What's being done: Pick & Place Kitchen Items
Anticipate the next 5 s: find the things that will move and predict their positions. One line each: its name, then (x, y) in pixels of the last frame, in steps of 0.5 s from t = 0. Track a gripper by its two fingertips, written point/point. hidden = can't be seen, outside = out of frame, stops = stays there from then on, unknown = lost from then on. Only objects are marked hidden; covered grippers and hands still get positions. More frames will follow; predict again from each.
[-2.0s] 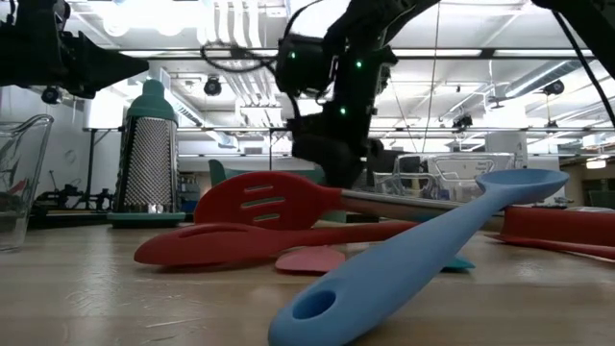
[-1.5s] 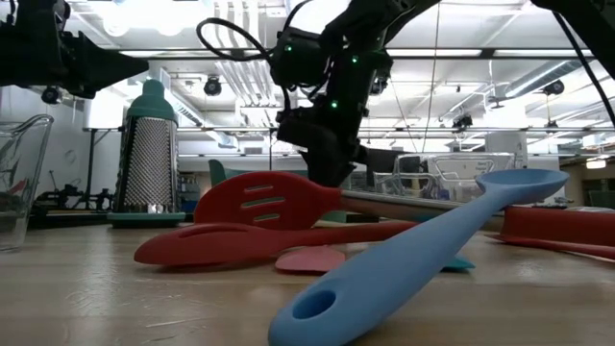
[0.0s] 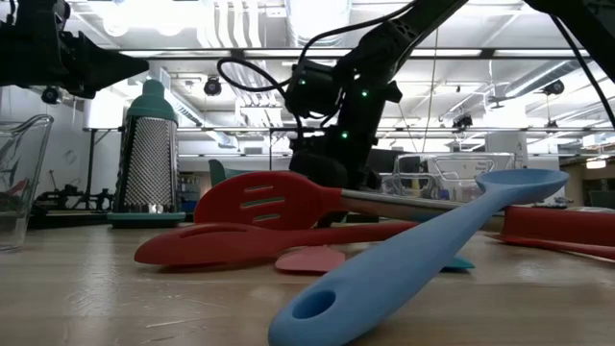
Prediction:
thin wooden utensil: hidden hidden hidden (340, 140) (401, 138) (425, 190) (419, 204) hidden hidden hidden hidden
robot's right gripper: (321, 235)/(327, 234) (320, 234)/(325, 234) (294, 190)/(299, 191) (323, 127)/(327, 128) (368, 129)/(374, 128) (407, 177)/(413, 175) (403, 183)/(411, 180) (376, 164)/(391, 161) (366, 157)/(382, 153) (360, 150)/(367, 150) (413, 136)/(403, 147)

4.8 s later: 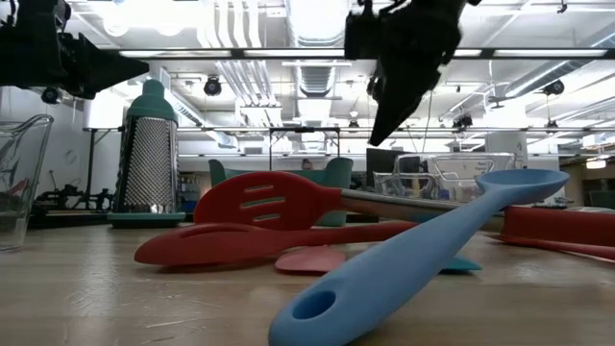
blue silicone spoon: (419, 252) (419, 252) (419, 252) (415, 250) (359, 222) (337, 200) (337, 176) (331, 131) (325, 92) (319, 97) (314, 127)
red silicone spoon: (300, 239) (300, 239) (300, 239) (300, 239) (301, 239) (307, 238) (313, 236) stops
robot's right gripper: (378, 137)/(374, 146) (446, 124)/(432, 144) (502, 146)/(482, 160) (537, 194)/(514, 199) (526, 199)/(524, 200) (494, 184)/(493, 185) (486, 126)/(486, 127) (460, 94)/(460, 94) (417, 63)/(418, 63) (374, 91)/(375, 91) (340, 141)/(341, 141)

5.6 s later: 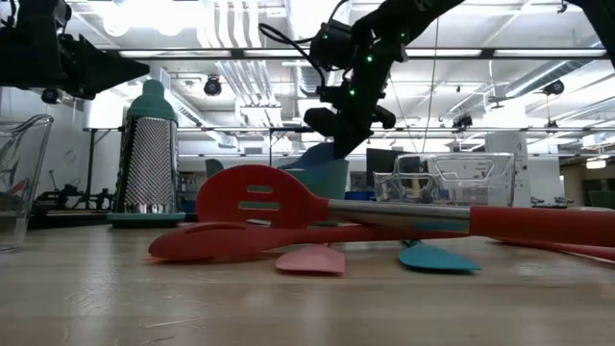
robot's right gripper: (337, 159)/(339, 159) (332, 154)/(343, 152) (318, 133)/(332, 131) (321, 102)/(329, 110) (339, 118)/(348, 129) (358, 164)/(367, 171) (367, 183)/(376, 189) (366, 189)/(374, 195) (374, 198)/(383, 204) (394, 196)/(398, 199) (387, 186)/(392, 191)

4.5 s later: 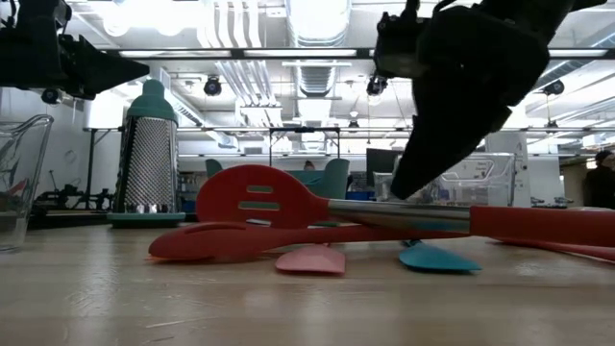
red slotted spoon with steel neck: (411, 212) (411, 212) (411, 212) (410, 212) (393, 190) (352, 136) (324, 82) (301, 47) (278, 16) (266, 4) (260, 4)
robot's left gripper: (145, 73)/(145, 72) (145, 73)/(145, 72) (145, 72)/(145, 72) (145, 72)/(145, 72) (145, 73)/(145, 72) (145, 72)/(145, 73) (137, 37)/(137, 37) (138, 23)/(131, 13) outside outside outside
robot's right gripper: (394, 196)/(398, 199) (387, 186)/(392, 191) (381, 198)/(386, 202) (412, 227)/(411, 225) (413, 227)/(412, 227) (350, 154)/(351, 155) (315, 94)/(318, 96) outside outside outside outside

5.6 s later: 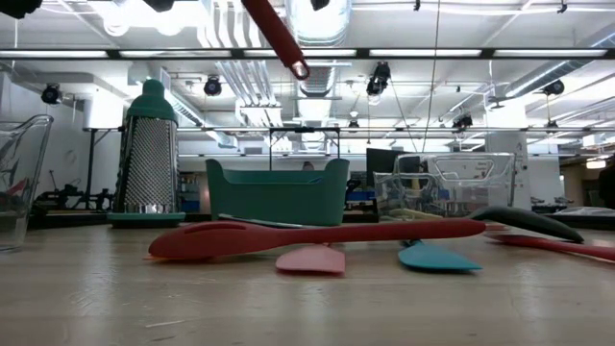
red slotted spoon with steel neck: (254, 4) (196, 8) hidden (8, 10) (16, 62) (19, 92) (19, 113) (19, 121) stops
clear plastic container: (15, 183) (15, 183) (15, 183) (8, 175) (3, 171) stops
robot's right gripper: outside (273, 36)/(283, 52) (291, 62)/(297, 74) (311, 99)/(315, 104) (313, 100)/(315, 103) (326, 122)/(328, 124) (328, 127)/(332, 130) (328, 126)/(333, 131) (347, 143)/(344, 145) (355, 179)/(350, 177) (352, 217)/(348, 212)

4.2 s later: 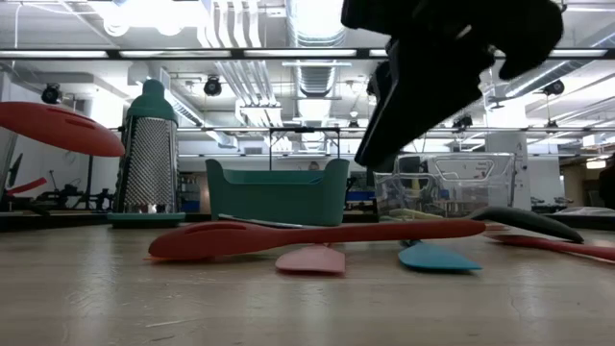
red silicone spoon: (313, 236) (313, 236) (314, 236) (316, 236) (332, 180) (344, 58) (347, 12) (325, 6) (321, 5) (319, 5) (318, 13)
robot's right gripper: (363, 166)/(358, 165) (348, 190)/(344, 187) (358, 226)/(354, 220) (362, 282)/(358, 272) (333, 198)/(333, 198) (319, 64)/(322, 65) outside outside/(296, 2) (293, 1)/(299, 5) outside/(296, 4) outside/(286, 1)

